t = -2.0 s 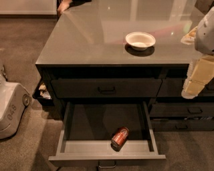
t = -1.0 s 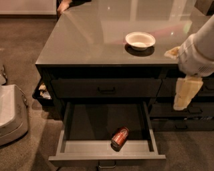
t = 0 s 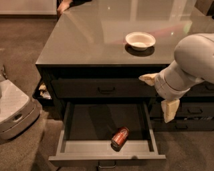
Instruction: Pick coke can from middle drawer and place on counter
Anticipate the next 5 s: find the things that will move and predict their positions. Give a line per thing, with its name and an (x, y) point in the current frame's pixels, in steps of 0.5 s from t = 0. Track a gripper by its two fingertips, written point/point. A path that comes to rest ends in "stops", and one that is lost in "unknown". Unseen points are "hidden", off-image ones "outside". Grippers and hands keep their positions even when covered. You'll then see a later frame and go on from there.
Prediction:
robot gripper: (139, 78)/(168, 122) (138, 78)/(167, 122) (131, 87)/(162, 124) (122, 99)/(155, 129) (118, 110)/(150, 133) (114, 117)/(146, 137) (113, 119)/(144, 138) (107, 124)/(137, 141) (104, 128)/(131, 144) (105, 132)/(127, 145) (109, 137)/(123, 145)

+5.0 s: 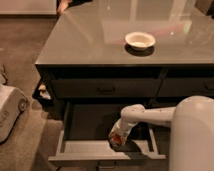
red coke can: (119, 137) (117, 135) (116, 132) (114, 122) (113, 109) (113, 97) (113, 91) (112, 78) (110, 58) (106, 48) (102, 38)
robot gripper: (109, 137)/(123, 145) (108, 136)/(122, 143) (107, 134)/(122, 139) (105, 127)/(121, 130) (103, 115)/(120, 117) (103, 105)/(120, 104) (103, 100)/(120, 98) (102, 88)/(120, 86) (101, 68)/(119, 65) (98, 58)/(115, 54) (95, 48)/(111, 43)

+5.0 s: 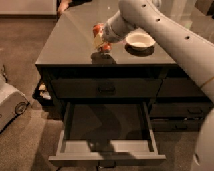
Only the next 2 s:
red coke can: (102, 38) (101, 37) (102, 39) (101, 42) (99, 46)
robot gripper: (95, 48)/(111, 43) (94, 47)/(110, 42) (96, 47)/(112, 42) (90, 48)/(117, 42) (84, 48)/(121, 42)

